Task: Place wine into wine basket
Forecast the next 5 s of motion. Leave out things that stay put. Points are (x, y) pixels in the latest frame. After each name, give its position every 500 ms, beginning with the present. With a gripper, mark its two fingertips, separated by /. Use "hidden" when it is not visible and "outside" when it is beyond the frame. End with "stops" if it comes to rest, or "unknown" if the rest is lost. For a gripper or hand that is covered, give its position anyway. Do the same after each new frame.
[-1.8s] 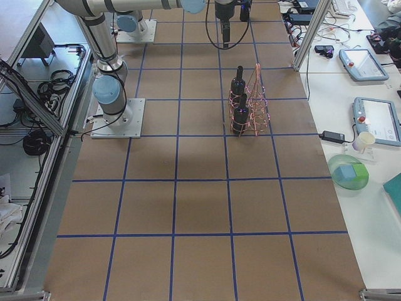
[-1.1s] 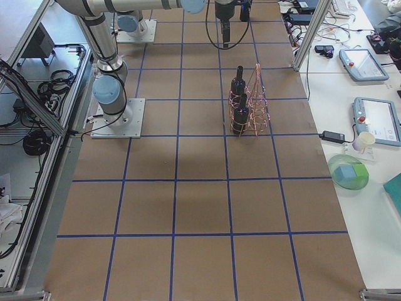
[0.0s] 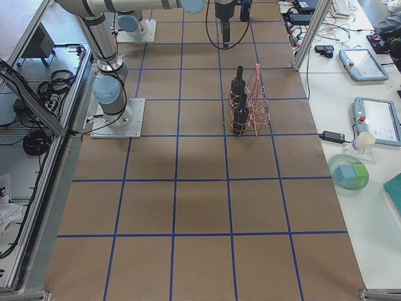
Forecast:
dark wine bottle: (245, 9) (245, 9) (245, 9) (245, 9) (245, 9) (245, 9) (245, 9) (245, 8) (245, 7) (239, 14) (228, 28)
robot's left gripper: outside outside outside outside outside outside outside outside outside outside (232, 7)/(232, 9)

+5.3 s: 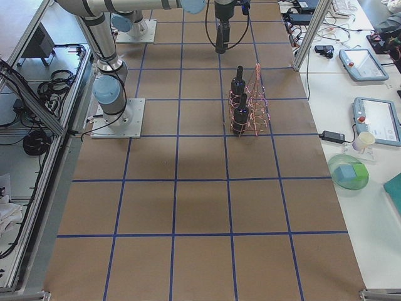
dark wine bottle: (221, 36) (219, 44) (216, 49) (214, 50) stops
robot's left gripper: (226, 18)/(226, 20) (222, 28)/(221, 31) (219, 30)/(218, 33) (217, 32)/(216, 34) (217, 29)/(215, 33) (218, 8)/(218, 15) outside outside outside stops
robot's right gripper: (224, 34)/(225, 47) (224, 34)/(225, 47) (224, 34)/(225, 47) (224, 34)/(225, 47) (224, 34)/(225, 47) (224, 34)/(225, 47) (225, 34)/(226, 47) (230, 28)/(230, 41) (223, 18)/(224, 30) (218, 21)/(218, 31) (214, 27)/(215, 36)

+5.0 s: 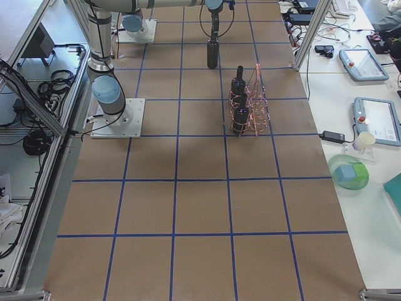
dark wine bottle: (213, 51) (213, 51) (213, 51) (214, 51) (215, 50) (216, 49) (219, 55) (225, 65) (232, 75) (239, 84) (241, 88)
robot's right gripper: (214, 27)/(215, 36) (211, 32)/(212, 39) (213, 33)/(213, 38) (214, 33)/(214, 37) (214, 33)/(215, 37) (216, 30)/(217, 34) (221, 34)/(222, 38) (224, 48)/(225, 52) (229, 60)/(230, 65) (244, 61)/(245, 67) (245, 66)/(247, 71)

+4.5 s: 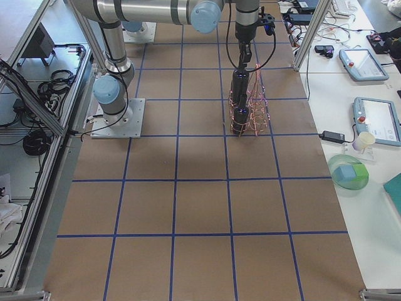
dark wine bottle: (239, 84) (240, 88) (241, 92) (242, 97) (241, 101) stops
robot's right gripper: (243, 61)/(244, 66) (245, 66)/(247, 71) (246, 70)/(248, 75) (246, 77)/(247, 82) (247, 83)/(248, 88) (246, 70)/(249, 81) (227, 50)/(230, 63) (216, 33)/(217, 46) (222, 31)/(224, 43) stops

